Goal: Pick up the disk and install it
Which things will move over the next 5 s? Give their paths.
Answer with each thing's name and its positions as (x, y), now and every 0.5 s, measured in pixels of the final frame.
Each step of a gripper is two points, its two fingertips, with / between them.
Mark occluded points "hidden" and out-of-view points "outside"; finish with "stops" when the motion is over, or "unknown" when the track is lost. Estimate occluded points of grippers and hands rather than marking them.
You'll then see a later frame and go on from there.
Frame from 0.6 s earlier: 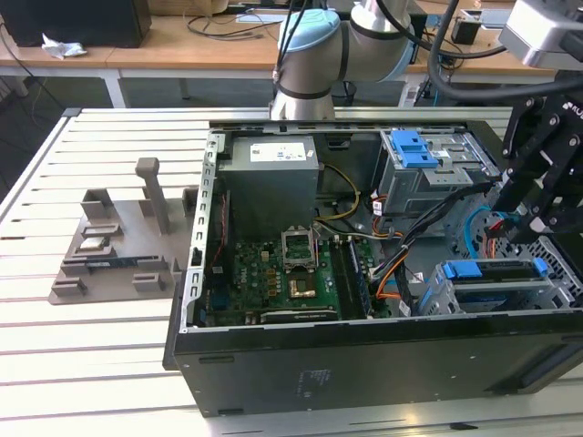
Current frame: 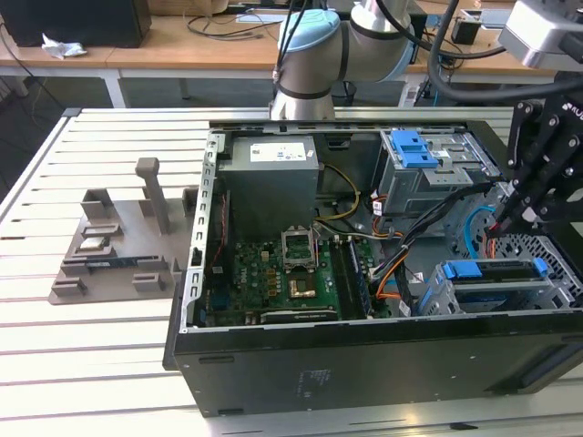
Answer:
robot gripper: (497, 225)/(502, 233) (497, 225)/(501, 233) (499, 224)/(503, 232) (508, 222)/(512, 230) (523, 219)/(527, 228) (526, 217)/(531, 225) (528, 215)/(533, 223) (528, 215)/(533, 223) (525, 206)/(537, 225) (521, 199)/(538, 224) (512, 202)/(529, 227)

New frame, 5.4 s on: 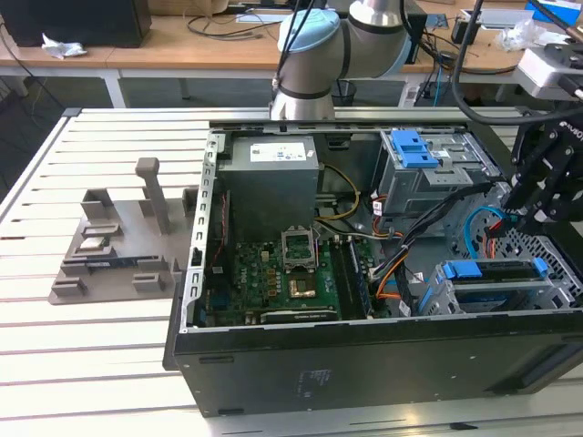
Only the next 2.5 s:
robot gripper: (505, 208)/(521, 233) (504, 210)/(520, 234) (506, 214)/(516, 232) (506, 219)/(513, 230) (508, 228)/(514, 235) (513, 239)/(518, 246)

